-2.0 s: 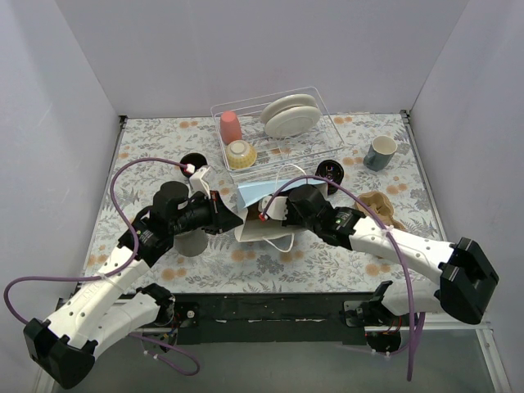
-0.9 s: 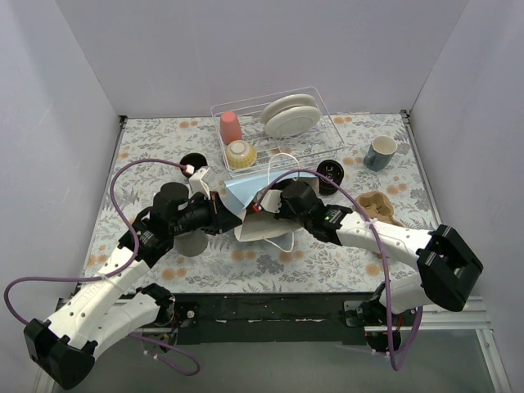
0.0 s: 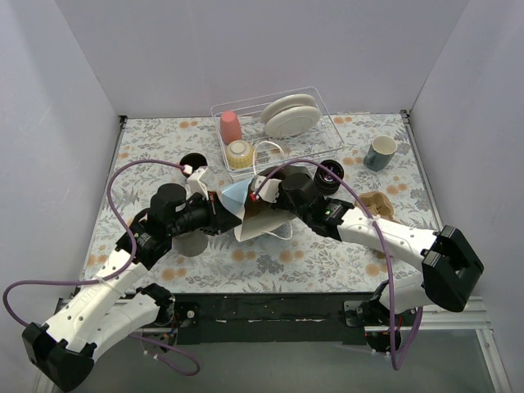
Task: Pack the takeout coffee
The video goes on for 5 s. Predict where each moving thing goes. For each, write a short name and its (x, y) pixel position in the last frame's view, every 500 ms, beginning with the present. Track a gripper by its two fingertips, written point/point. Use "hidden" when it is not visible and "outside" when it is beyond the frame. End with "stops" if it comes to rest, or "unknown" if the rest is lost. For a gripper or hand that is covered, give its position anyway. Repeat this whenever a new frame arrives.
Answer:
light blue paper bag: (270, 204) (271, 205) (271, 205) (272, 206) (274, 207) (274, 206) (273, 201) (271, 194) (268, 188) stops
robot's left gripper: (241, 220)/(242, 220) (241, 221)/(242, 221) (244, 219)/(245, 219) (245, 220)/(246, 220) (250, 216)/(251, 216) (250, 212)/(251, 212) (248, 206)/(253, 205) (240, 194)/(257, 191) (208, 164)/(238, 158) (181, 202)/(210, 192) (184, 198)/(203, 193)
robot's right gripper: (285, 187)/(286, 184) (285, 188)/(287, 183) (285, 193)/(288, 188) (277, 205)/(283, 193) (281, 197)/(286, 189) (282, 185)/(287, 176) (285, 169)/(292, 160) (287, 146)/(298, 137) (284, 159)/(312, 140) (286, 167)/(314, 147) (292, 172)/(319, 152)

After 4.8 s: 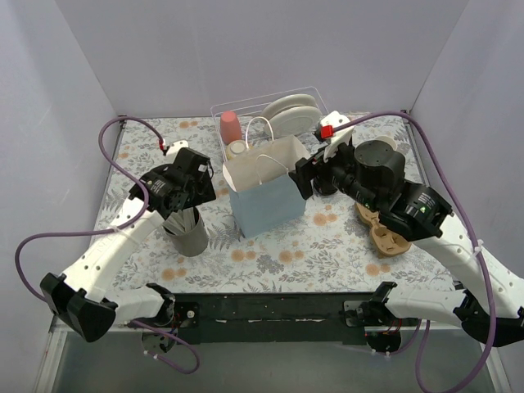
grey mug of straws: (187, 232) (187, 232) (187, 232) (187, 232) (187, 232) (187, 232) (200, 233) (205, 232) stops
white wrapped straw: (189, 217) (189, 217) (189, 216) (189, 205) (190, 182) (189, 201) (198, 221) (205, 215) stops
robot's left gripper: (183, 199)/(206, 193) (184, 197)/(193, 195) (188, 191)/(190, 190) (180, 170)/(182, 169) (175, 131)/(176, 130) (169, 167)/(171, 166) (173, 181)/(175, 181) (178, 168)/(180, 168) (180, 161)/(182, 160) (188, 178)/(190, 178) (190, 185)/(202, 183)
robot's right gripper: (290, 171)/(317, 150) (294, 174)/(321, 154) (295, 175)/(322, 155) stops

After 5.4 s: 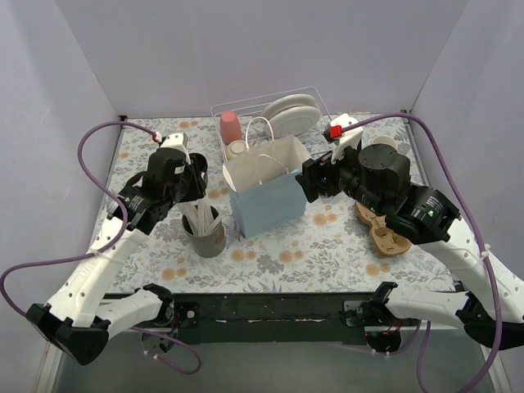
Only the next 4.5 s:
white wrapped straw: (205, 215) (205, 215) (205, 215) (205, 215) (202, 208) (196, 176) (204, 151) (238, 174) (240, 189) (242, 196)
robot's left gripper: (196, 185)/(204, 183) (197, 180)/(204, 180) (196, 177)/(206, 177) (200, 173)/(208, 173) (201, 169)/(203, 169) (191, 146)/(192, 146) (180, 93)/(181, 93) (232, 131)/(235, 131) (225, 140)/(252, 144) (227, 155)/(249, 160)
robot's right gripper: (297, 175)/(326, 156) (297, 175)/(327, 156) (297, 175)/(326, 156) (297, 175)/(326, 156) (297, 175)/(326, 156) (296, 176)/(326, 156) (297, 170)/(326, 151) (303, 172)/(334, 154) (286, 188)/(314, 180) (295, 171)/(324, 166)

